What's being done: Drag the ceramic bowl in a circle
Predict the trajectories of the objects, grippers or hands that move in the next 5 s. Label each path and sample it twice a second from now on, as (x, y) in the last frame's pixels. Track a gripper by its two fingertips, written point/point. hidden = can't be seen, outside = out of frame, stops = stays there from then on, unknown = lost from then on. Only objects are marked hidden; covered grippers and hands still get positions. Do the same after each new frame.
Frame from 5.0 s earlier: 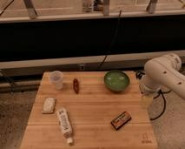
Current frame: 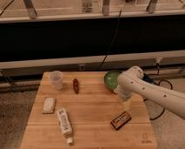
robot's right gripper: (124, 110)/(115, 93) (123, 111)/(113, 94) (121, 111)/(112, 95) (117, 108)/(112, 98) (111, 103)/(110, 102) (102, 103)/(101, 103) (97, 105)/(96, 104) (96, 106)/(96, 105) (99, 106)/(97, 105) (104, 104)/(95, 96) (114, 93)/(102, 82)

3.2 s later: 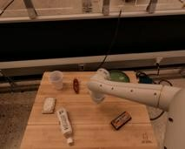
green ceramic bowl: (117, 81) (117, 81) (117, 81) (117, 81) (119, 81) (120, 80) (120, 80) (120, 80) (120, 80) (119, 80) (115, 81)
robot's right gripper: (96, 106)/(95, 105) (97, 106)/(96, 105) (100, 107)/(96, 103) (109, 99)/(97, 88) (116, 91)/(104, 80) (119, 92)/(107, 80) (123, 91)/(112, 79) (126, 93)/(117, 80) (126, 92)/(121, 84) (125, 88)/(124, 87) (120, 91)/(119, 90)

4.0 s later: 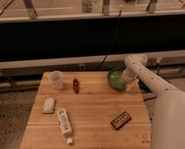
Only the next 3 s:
green ceramic bowl: (120, 80) (119, 80) (115, 81) (108, 84) (101, 89) (94, 93) (90, 96)
robot's right gripper: (126, 92)/(121, 84) (125, 88)/(124, 87) (120, 91)/(119, 90) (116, 94)/(115, 93) (109, 97)/(108, 96) (100, 102)/(99, 101) (103, 108)/(102, 107)

